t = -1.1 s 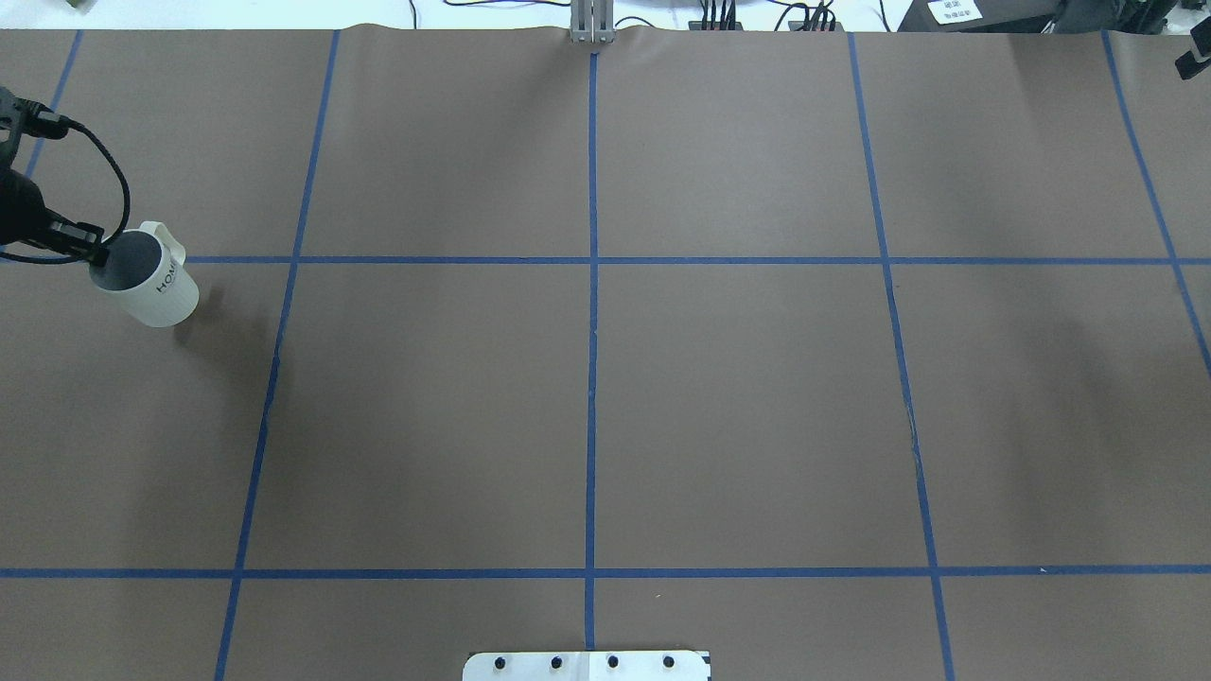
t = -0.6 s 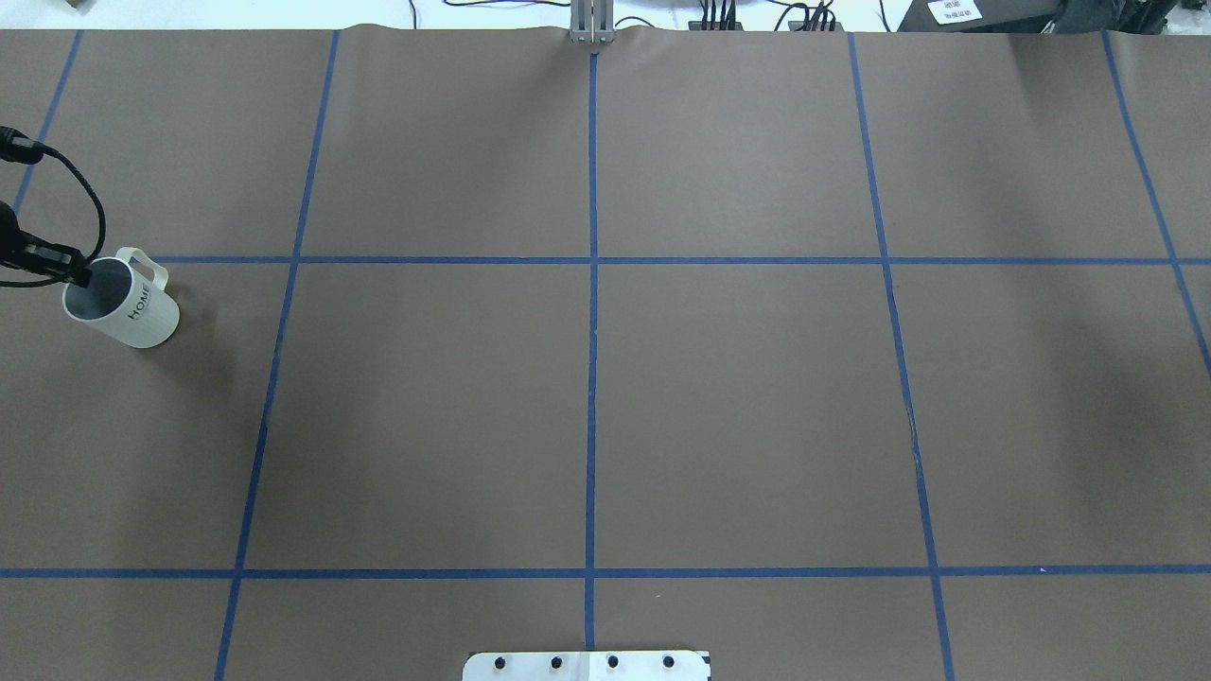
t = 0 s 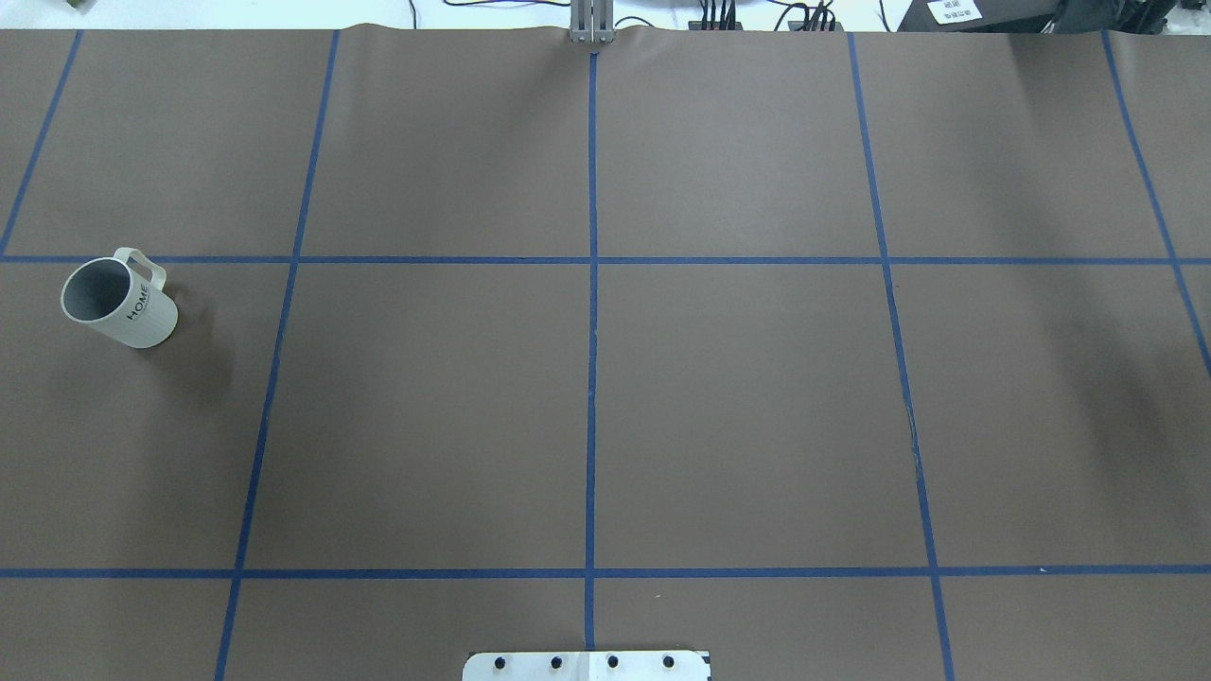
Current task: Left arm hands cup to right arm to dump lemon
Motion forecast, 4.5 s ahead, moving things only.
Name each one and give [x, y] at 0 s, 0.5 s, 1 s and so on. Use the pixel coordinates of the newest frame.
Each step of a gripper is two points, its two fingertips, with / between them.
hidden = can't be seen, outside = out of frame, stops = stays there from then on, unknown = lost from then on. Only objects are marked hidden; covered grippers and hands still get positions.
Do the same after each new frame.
robot's left gripper: outside/[1, 228] outside outside outside outside outside outside stops

